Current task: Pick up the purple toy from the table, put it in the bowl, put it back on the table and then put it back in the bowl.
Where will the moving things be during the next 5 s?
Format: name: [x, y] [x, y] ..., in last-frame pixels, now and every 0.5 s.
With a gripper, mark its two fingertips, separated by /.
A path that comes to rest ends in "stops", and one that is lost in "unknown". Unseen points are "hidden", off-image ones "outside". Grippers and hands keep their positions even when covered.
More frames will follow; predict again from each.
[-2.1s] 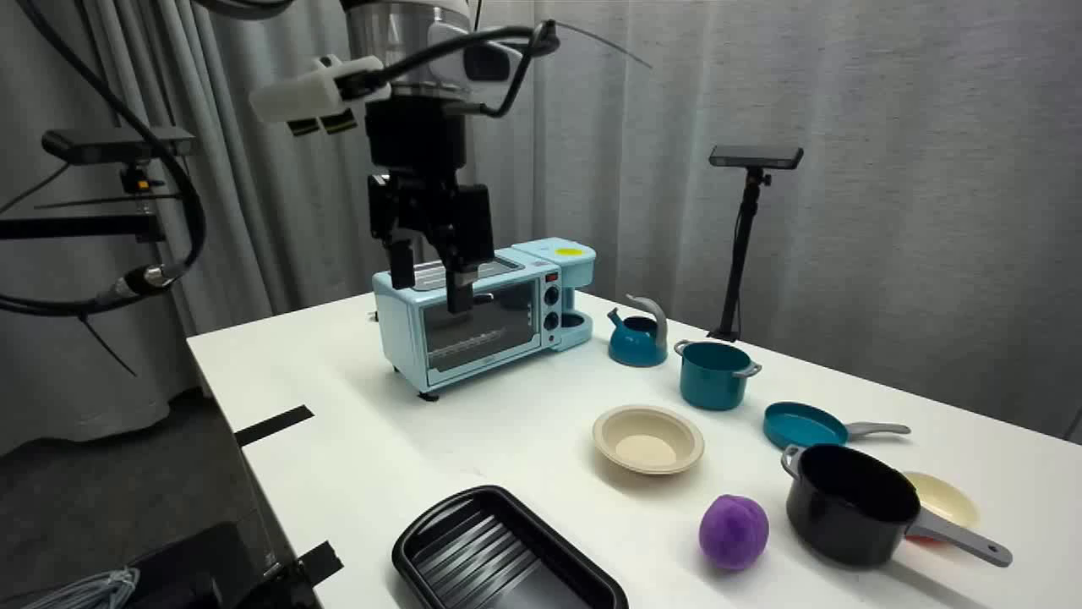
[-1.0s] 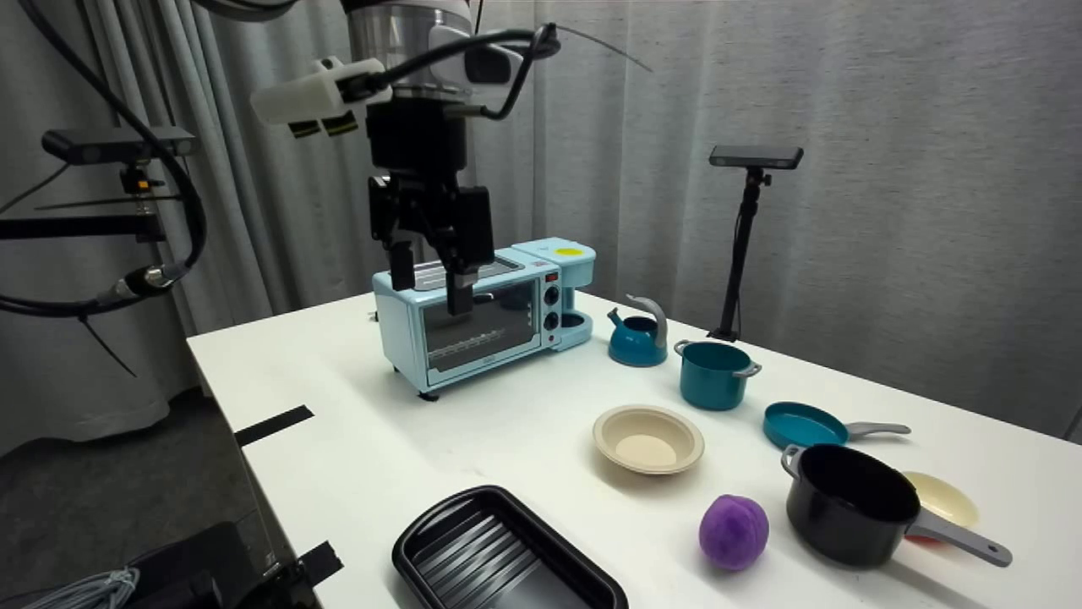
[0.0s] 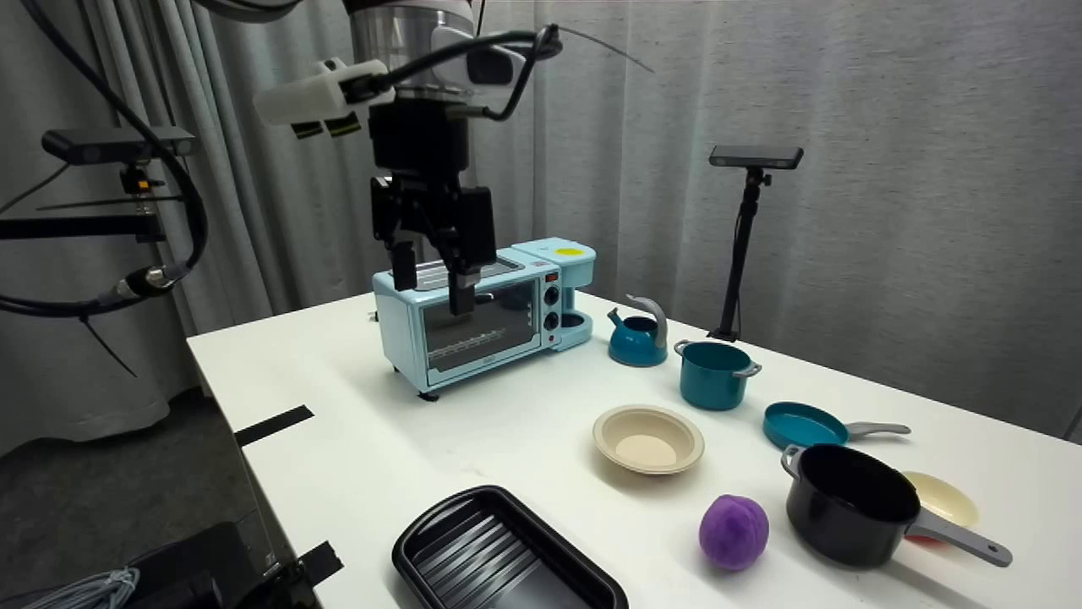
purple plush toy: [734, 531] [734, 531] [734, 531] [734, 531] [735, 534] [740, 540] [743, 546] [740, 534] [739, 492] [707, 365] [679, 372]
gripper: [463, 313]/[410, 290] [531, 306]/[476, 284] [614, 360]/[557, 335] [699, 419]/[638, 388] [729, 488]/[668, 453] [743, 525]/[682, 489] [755, 541]/[693, 506] [755, 565]/[717, 541] [743, 505]/[727, 497] [715, 372]/[702, 368] [666, 349]/[655, 346]

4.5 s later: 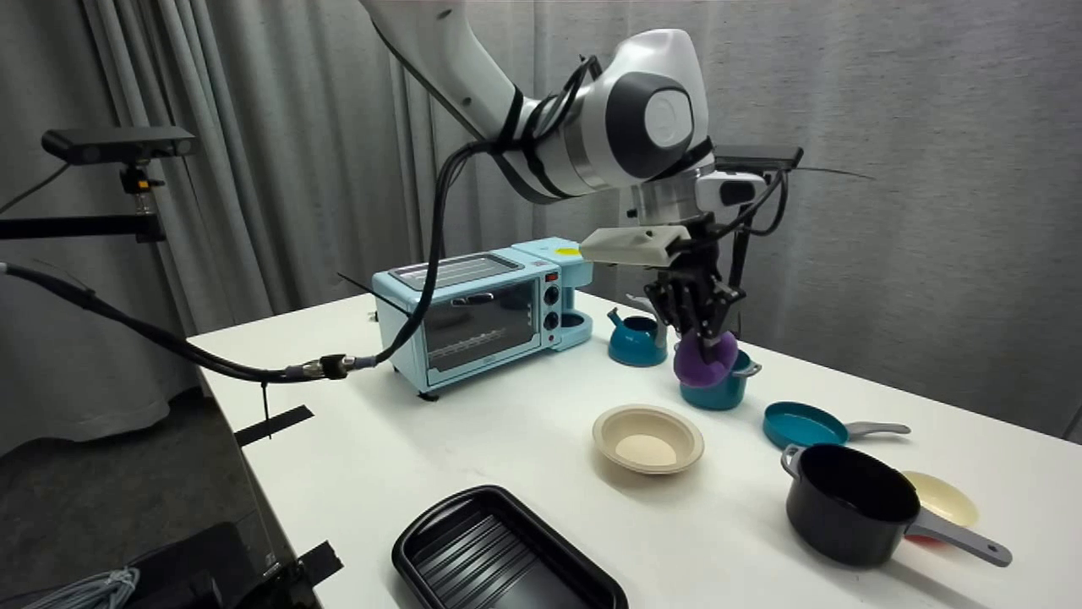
purple plush toy: [705, 357] [677, 373] [655, 396] [644, 428] [636, 433] [635, 432] [638, 433] [639, 433] [639, 433] [640, 432] [644, 422]
gripper: [712, 366]/[698, 362] [665, 352]/[653, 348] [661, 404]/[649, 399] [650, 431]/[639, 426] [647, 437]/[621, 427] [656, 409]/[610, 395] [660, 385]/[613, 372] [659, 404]/[611, 389] [663, 433]/[615, 417] [656, 449]/[622, 436] [650, 435]/[634, 429]

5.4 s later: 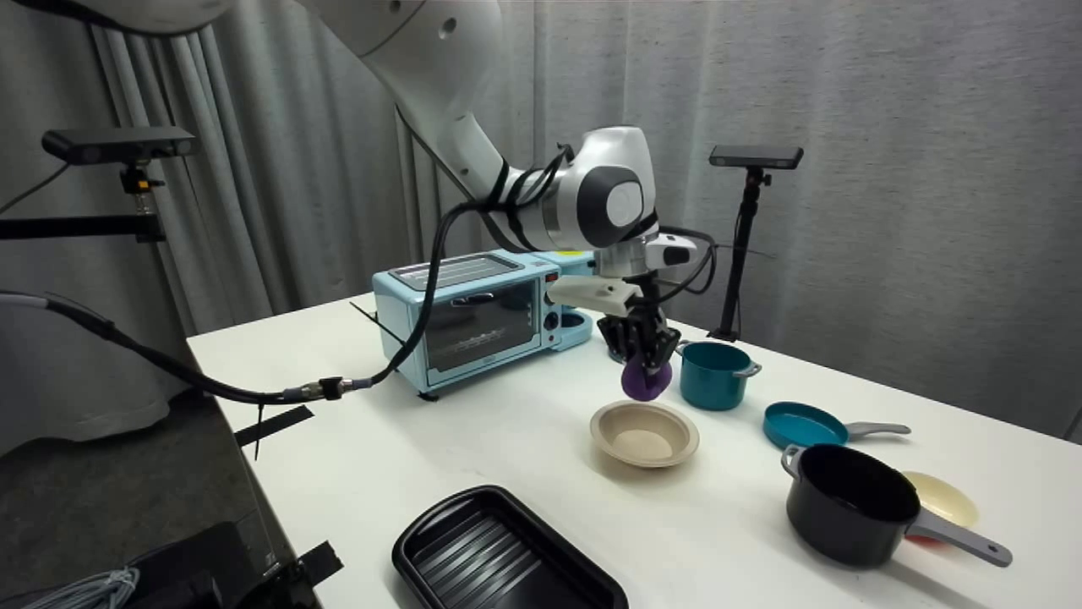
purple plush toy: [646, 376] [663, 339] [680, 376] [645, 444] [626, 467] [609, 488] [593, 506] stops
gripper: [651, 386]/[638, 382] [668, 348]/[655, 343] [685, 390]/[667, 382] [651, 462]/[634, 451] [613, 496]/[597, 487] [600, 526]/[584, 518] [612, 521]/[570, 502] [618, 479]/[557, 456] [612, 446]/[549, 424] [610, 458]/[547, 436] [617, 487]/[554, 466]

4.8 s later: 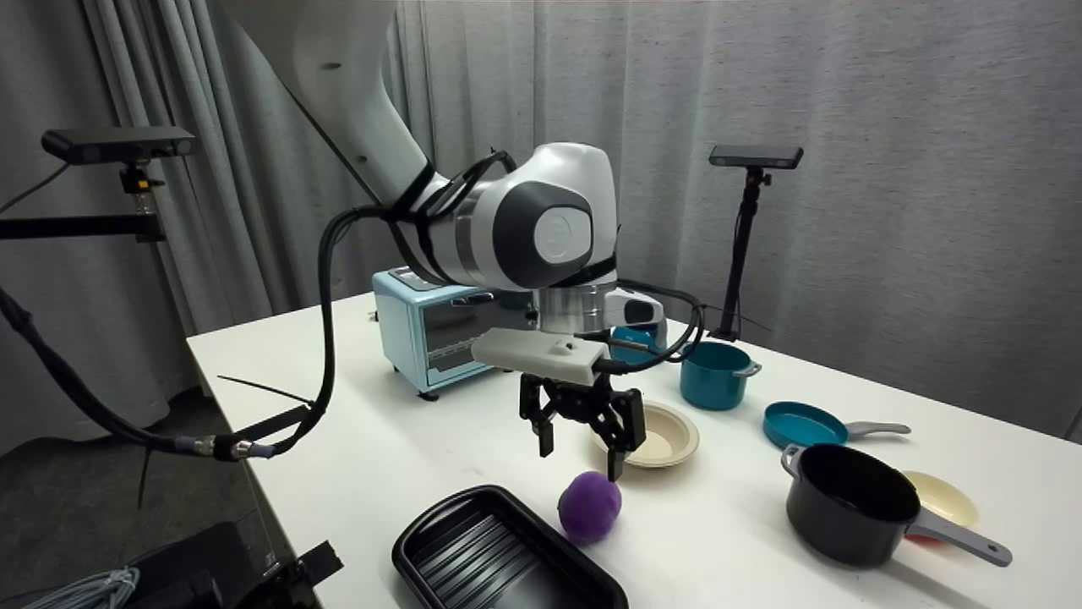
purple plush toy: [590, 507] [590, 507] [585, 498] [583, 461] [598, 373] [633, 354] [627, 408] [624, 422] [622, 429] stops
gripper: [613, 477]/[550, 455] [617, 494]/[557, 475] [603, 499]/[570, 489] [594, 466]/[582, 463] [610, 372]/[601, 369] [648, 346]/[639, 345] [641, 407]/[631, 405] [629, 429]/[620, 427] [648, 427]/[612, 420] [670, 394]/[619, 385] [671, 390]/[619, 381]

